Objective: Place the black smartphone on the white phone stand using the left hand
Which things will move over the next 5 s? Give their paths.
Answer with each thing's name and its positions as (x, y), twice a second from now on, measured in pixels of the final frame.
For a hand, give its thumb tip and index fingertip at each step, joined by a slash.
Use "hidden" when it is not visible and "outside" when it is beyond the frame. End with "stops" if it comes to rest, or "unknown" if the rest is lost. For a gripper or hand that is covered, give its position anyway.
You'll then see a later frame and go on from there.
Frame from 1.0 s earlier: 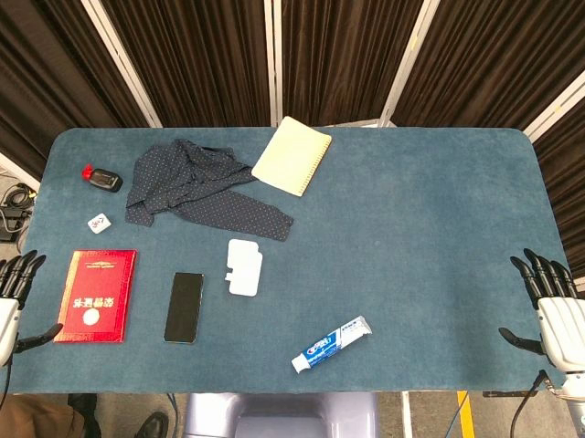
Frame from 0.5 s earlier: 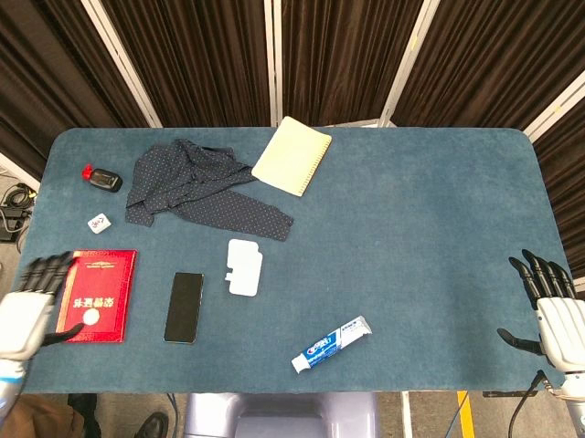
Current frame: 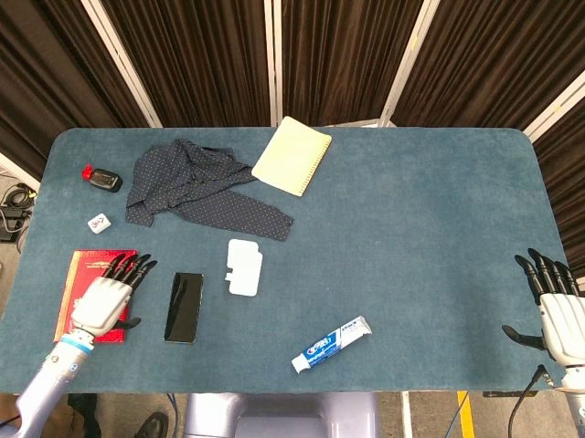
black smartphone: (184, 308) (184, 308) (189, 307) (196, 306) (196, 306) (196, 306) (196, 306) (193, 309) (194, 312) (197, 293) (217, 252)
left robot hand: (140, 320)/(156, 262) (159, 331)/(177, 276) (174, 334)/(195, 283) (183, 335)/(213, 289) (177, 335)/(219, 303) (178, 327)/(220, 304) (181, 320)/(222, 301) (180, 320)/(221, 303) (181, 321)/(219, 308) (186, 298)/(220, 297) (202, 246)/(238, 238)
right robot hand: (503, 327)/(516, 255) (505, 326)/(517, 255) (507, 325)/(522, 254) (507, 325)/(523, 254) (504, 326)/(520, 254) (504, 325)/(519, 255) (504, 326)/(518, 255) (505, 326)/(520, 255) (506, 326)/(521, 255) (507, 325)/(524, 254) (512, 323)/(531, 253)

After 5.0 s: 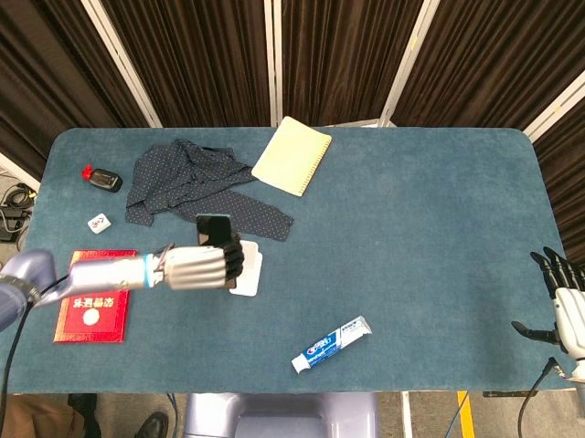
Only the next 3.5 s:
black smartphone: (217, 252) (235, 241) (239, 245) stops
left robot hand: (202, 246)/(238, 238) (220, 240)/(262, 230) (225, 243)/(273, 234) (226, 244)/(278, 237) (227, 245)/(280, 239) (226, 244)/(283, 239) (216, 243)/(256, 222) (160, 246)/(178, 193)
right robot hand: (512, 323)/(531, 253) (516, 322)/(536, 253) (522, 322)/(544, 253) (525, 322)/(548, 253) (524, 322)/(547, 253) (523, 323)/(546, 253) (518, 324)/(540, 253) (515, 326)/(536, 254)

